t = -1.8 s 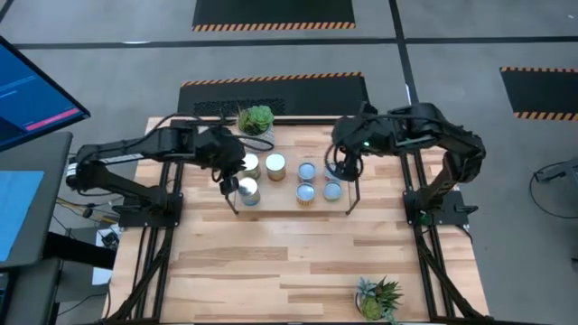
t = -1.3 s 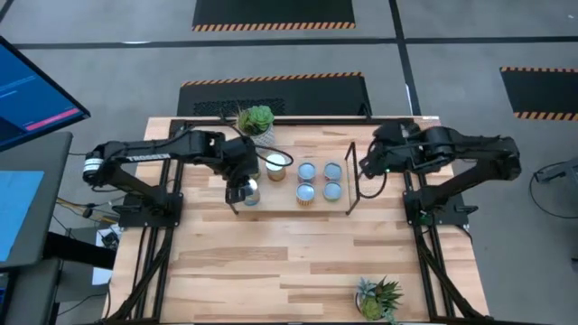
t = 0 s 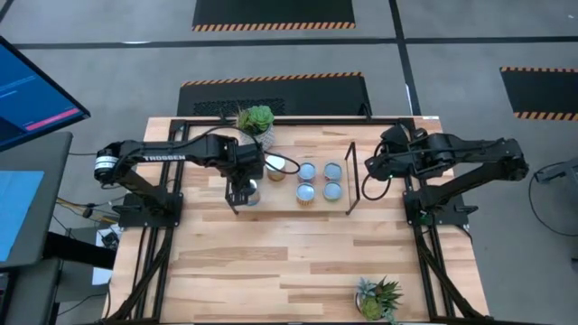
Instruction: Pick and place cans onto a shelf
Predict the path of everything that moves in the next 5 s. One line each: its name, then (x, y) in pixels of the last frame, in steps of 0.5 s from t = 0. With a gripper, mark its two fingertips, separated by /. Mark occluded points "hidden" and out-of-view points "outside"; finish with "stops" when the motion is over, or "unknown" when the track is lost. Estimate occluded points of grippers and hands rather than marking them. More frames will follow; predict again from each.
robot's left gripper: (249, 184)/(249, 185) (250, 188)/(250, 188) (250, 189)/(250, 189) (251, 187)/(251, 187) (254, 179)/(254, 179) (240, 171)/(240, 171) (218, 162)/(218, 162) (198, 150)/(198, 150) (200, 164)/(200, 164) stops
robot's right gripper: (382, 143)/(383, 143) (382, 143)/(383, 143) (382, 143)/(383, 143) (382, 144)/(383, 143) (382, 144)/(383, 143) (382, 144)/(383, 143) (334, 147)/(334, 146) (292, 174)/(292, 173) (290, 202)/(290, 201) stops

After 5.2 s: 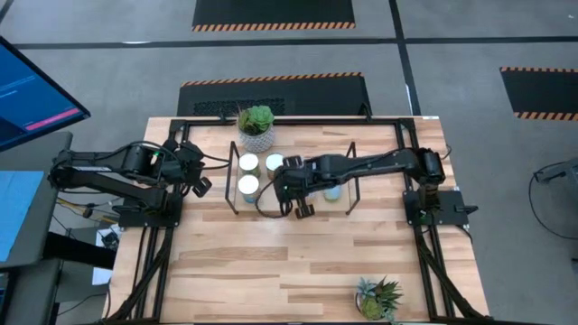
robot's left gripper: (204, 164)/(204, 164) (204, 181)/(204, 181) (204, 177)/(204, 177) (200, 160)/(200, 160) (207, 170)/(207, 170) (216, 175)/(216, 175) (224, 180)/(224, 180) stops
robot's right gripper: (287, 192)/(287, 191) (309, 172)/(309, 169) (330, 159)/(331, 156) (356, 165)/(356, 163) (355, 177)/(355, 174) (348, 180)/(348, 178) (352, 173)/(352, 171) stops

